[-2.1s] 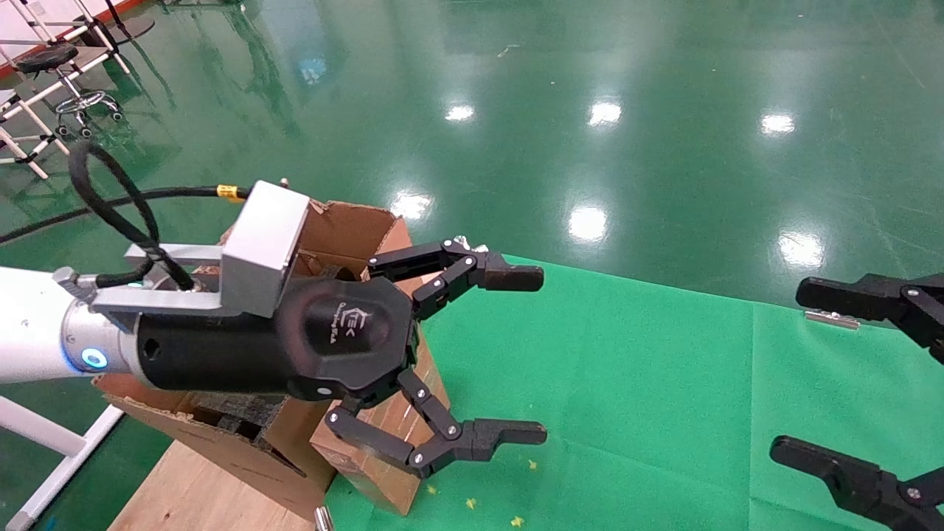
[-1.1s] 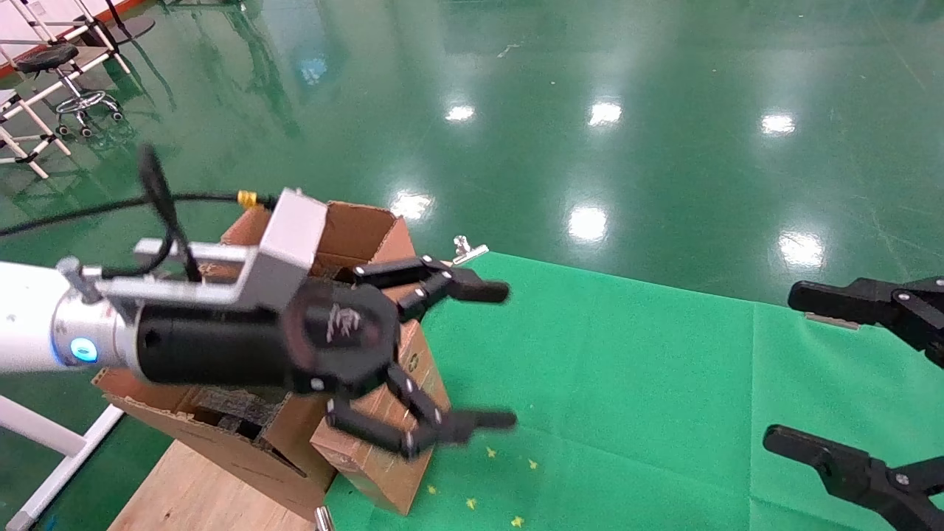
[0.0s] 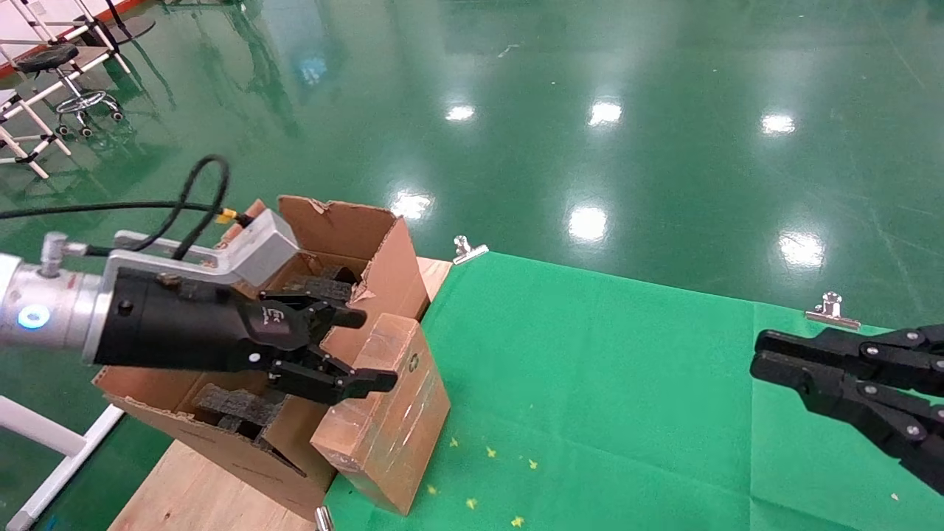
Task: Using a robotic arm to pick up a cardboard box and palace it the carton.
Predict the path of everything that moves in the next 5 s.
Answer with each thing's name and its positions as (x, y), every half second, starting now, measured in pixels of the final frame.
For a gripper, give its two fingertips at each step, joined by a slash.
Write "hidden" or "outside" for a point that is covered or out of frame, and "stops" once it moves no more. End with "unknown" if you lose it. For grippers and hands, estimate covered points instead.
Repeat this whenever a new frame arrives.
small taped cardboard box: (382, 412) (382, 412) (382, 412) (382, 412) (385, 418) (380, 303) (349, 157) (244, 221) (182, 274) (194, 296) (209, 317)
robot's left gripper: (389, 386)/(371, 331) (384, 394)/(358, 352) (387, 411)/(357, 372) (387, 411)/(360, 375) (387, 405)/(369, 382) (393, 345)/(384, 334) (309, 135)/(299, 127) (193, 177)/(184, 171) (177, 241)/(169, 237) (178, 268)/(170, 265) (189, 289)/(181, 286)
robot's right gripper: (902, 413)/(907, 383) (902, 401)/(903, 393) (902, 402)/(903, 393) (903, 419)/(909, 378) (918, 459)/(932, 353) (941, 492)/outside outside stops

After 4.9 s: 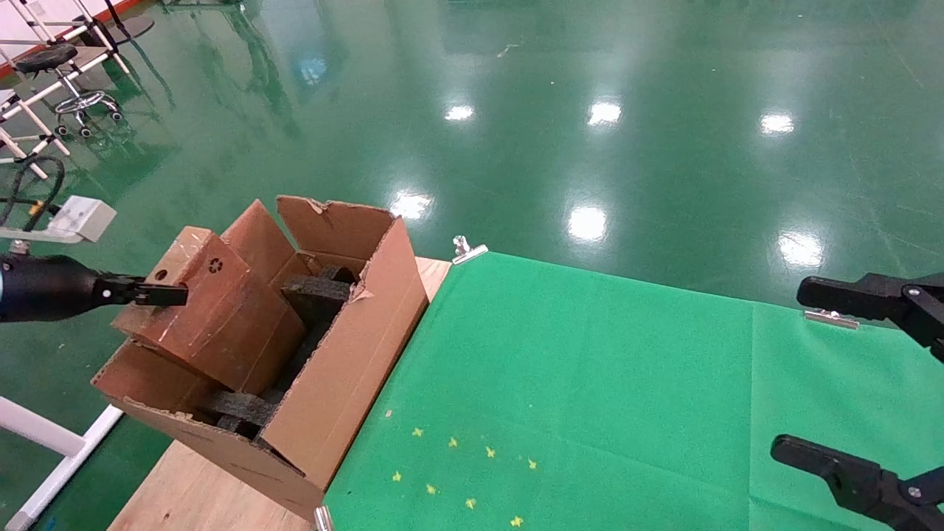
small taped cardboard box: (207, 314) (220, 326) (230, 338) (237, 350) (237, 353) (244, 358) (265, 371) (286, 385) stops
robot's left gripper: (187, 285)/(179, 283) (205, 300)/(197, 298) (226, 321)/(219, 319) (232, 333)/(225, 331) (228, 332)/(222, 330) (235, 328)/(224, 325) (247, 319)/(222, 311) (281, 240)/(245, 233) (329, 149)/(303, 157) (352, 139)/(327, 141) (399, 160)/(375, 140)

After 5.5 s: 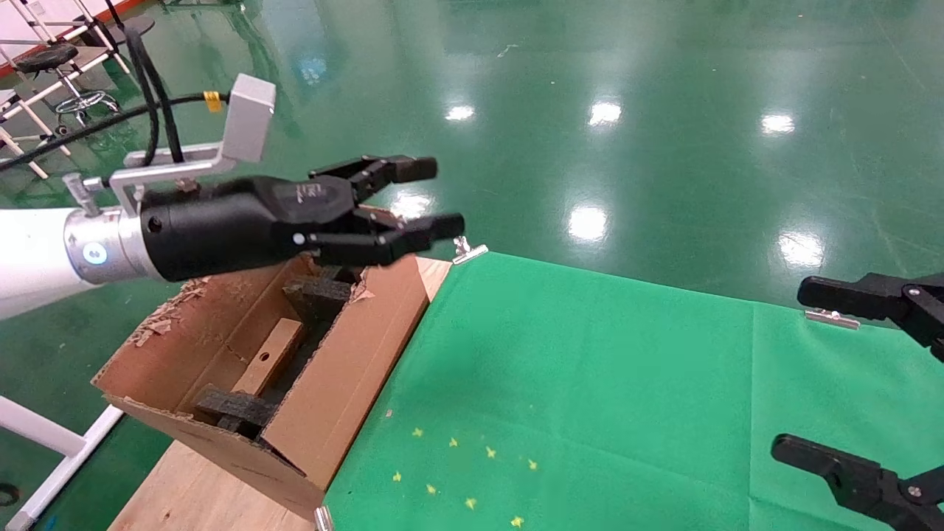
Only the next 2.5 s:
robot's left gripper: (454, 214)/(433, 165) (510, 325)/(501, 231) (542, 442)/(544, 305) (538, 428)/(539, 296) (537, 421)/(537, 291) (537, 419)/(537, 290)

